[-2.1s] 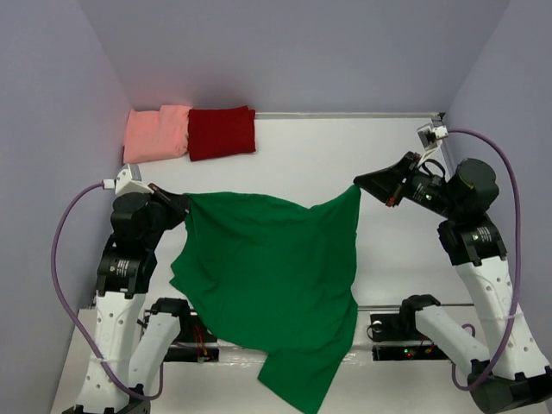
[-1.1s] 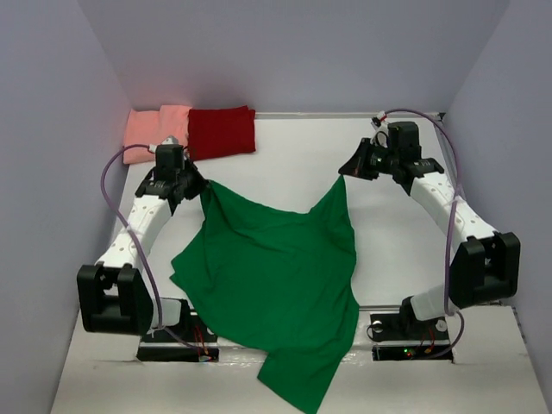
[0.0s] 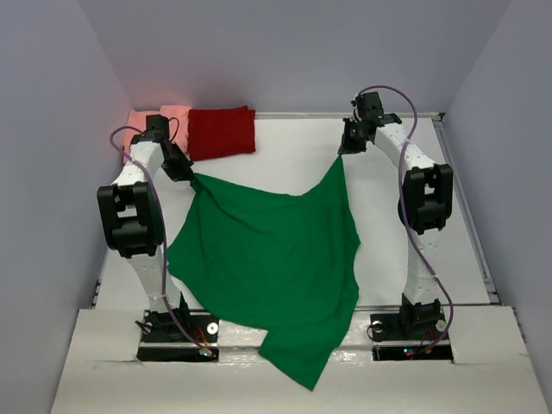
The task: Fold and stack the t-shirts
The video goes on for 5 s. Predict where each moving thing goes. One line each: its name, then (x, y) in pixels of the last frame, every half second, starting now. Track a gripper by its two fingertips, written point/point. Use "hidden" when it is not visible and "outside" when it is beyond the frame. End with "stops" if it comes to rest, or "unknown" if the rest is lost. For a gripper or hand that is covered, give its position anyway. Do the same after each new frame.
green t-shirt: (274, 263) (274, 254) (274, 250) (274, 246) (275, 241) stops
robot's left gripper: (193, 178)/(193, 178) (180, 184)/(180, 184) (186, 200)/(186, 200) (185, 198)/(185, 198) (184, 200)/(184, 200) (183, 179)/(183, 179) (194, 177)/(194, 177) stops
robot's right gripper: (340, 152)/(340, 152) (339, 144)/(339, 144) (329, 142)/(329, 142) (324, 133)/(324, 133) (319, 124)/(322, 125) (325, 143)/(336, 148) (348, 158)/(359, 164) (348, 180)/(356, 187) (341, 175)/(346, 182) (332, 176)/(332, 176) (343, 173)/(343, 173)

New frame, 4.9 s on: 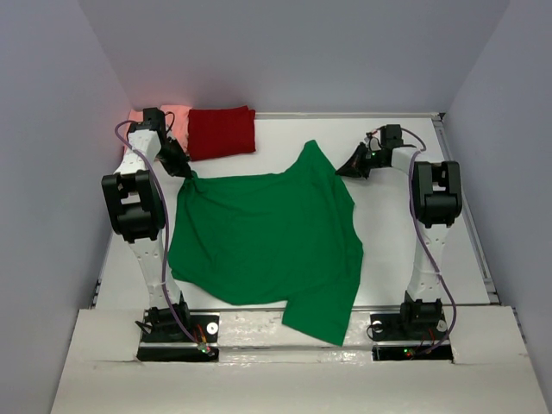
green t-shirt: (274, 240) (283, 233) stops
robot's right gripper: (337, 173)/(337, 173) (353, 174)/(353, 174) (350, 159)/(355, 166) (347, 152)/(352, 159) (334, 161)/(337, 165) (333, 155)/(333, 155) (310, 182)/(310, 182) (315, 176)/(324, 180) (330, 166)/(340, 171) (343, 170)/(352, 175) (340, 171)/(346, 175)

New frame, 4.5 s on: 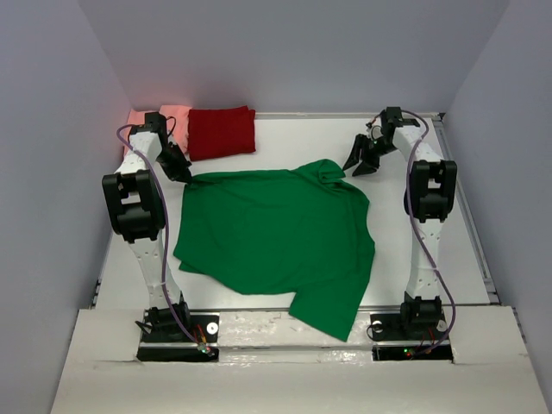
green t-shirt: (284, 236) (284, 236) (284, 236) (284, 235) (285, 235) (285, 234) (284, 233) (282, 228) (278, 223) (274, 221) (272, 222)
robot's left gripper: (192, 182)/(192, 182) (192, 182)/(192, 182) (192, 181)/(192, 181) (192, 181)/(192, 181) (192, 181)/(192, 181) (192, 182)/(192, 182) (191, 182)/(191, 182) (189, 160)/(189, 160) (190, 155)/(190, 155) (189, 161)/(189, 161) (182, 165)/(182, 165)
robot's right gripper: (343, 170)/(352, 175) (340, 171)/(346, 174) (340, 170)/(340, 170) (329, 138)/(329, 138) (320, 137)/(320, 137) (313, 140)/(313, 140) (329, 129)/(329, 129) (346, 125)/(346, 125) (343, 130)/(343, 130) (345, 124)/(345, 124) (344, 136)/(344, 136)

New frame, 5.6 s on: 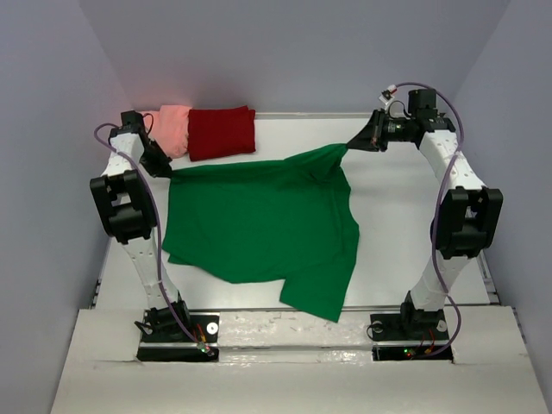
green t-shirt: (270, 224) (269, 231) (269, 235) stops
robot's left gripper: (172, 176)/(172, 176) (171, 176)/(171, 176) (172, 184)/(172, 184) (174, 192)/(174, 192) (177, 208)/(177, 208) (172, 217)/(180, 213) (149, 191)/(156, 187) (152, 191)/(158, 186) (154, 193)/(160, 189) (169, 210)/(176, 204) (170, 203)/(176, 198)
robot's right gripper: (346, 145)/(346, 145) (347, 163)/(347, 163) (347, 180)/(347, 180) (342, 200)/(342, 200) (347, 215)/(347, 215) (341, 214)/(361, 222) (340, 195)/(351, 200) (331, 178)/(341, 183) (334, 176)/(334, 176) stops

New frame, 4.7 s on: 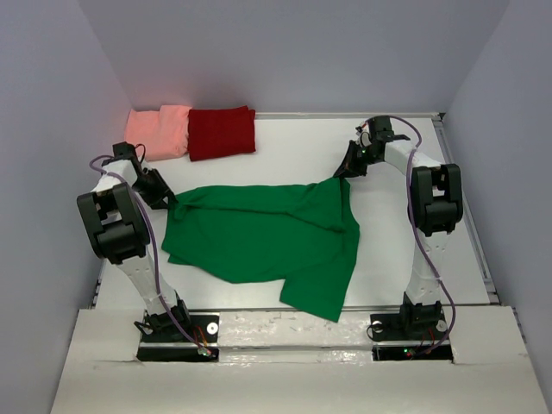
green t-shirt: (269, 236) (269, 236) (268, 236) (265, 232) (262, 226) (263, 226) (273, 225) (281, 222) (280, 218) stops
robot's left gripper: (171, 206)/(177, 201) (170, 204)/(176, 198) (173, 201)/(173, 201) (171, 193)/(171, 193) (166, 178)/(166, 178) (168, 182)/(168, 182) (172, 193)/(172, 193) (187, 205)/(187, 205) (178, 182)/(178, 182) (173, 191)/(183, 184) (176, 189)/(181, 186)
robot's right gripper: (334, 176)/(334, 176) (334, 175)/(334, 175) (334, 175)/(334, 175) (334, 175)/(334, 175) (339, 179)/(339, 179) (345, 182)/(345, 182) (347, 173)/(347, 173) (345, 161)/(345, 161) stops

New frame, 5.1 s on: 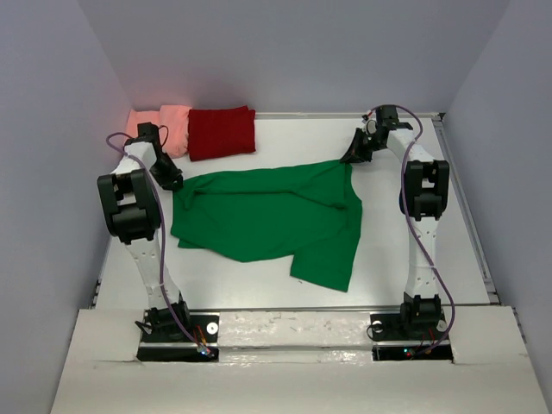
robot's left gripper: (177, 189)/(181, 187) (176, 189)/(181, 186) (178, 188)/(178, 188) (175, 177)/(175, 177) (171, 176)/(171, 176) (166, 168)/(172, 163) (162, 167)/(172, 158) (174, 182)/(185, 173) (185, 191)/(196, 182) stops
robot's right gripper: (342, 162)/(342, 162) (342, 162)/(342, 162) (343, 162)/(343, 162) (343, 162)/(343, 162) (343, 163)/(343, 163) (340, 161)/(345, 164) (342, 156)/(350, 160) (343, 171)/(351, 177) (334, 196)/(340, 200) (331, 208)/(337, 211) (337, 213)/(337, 213)

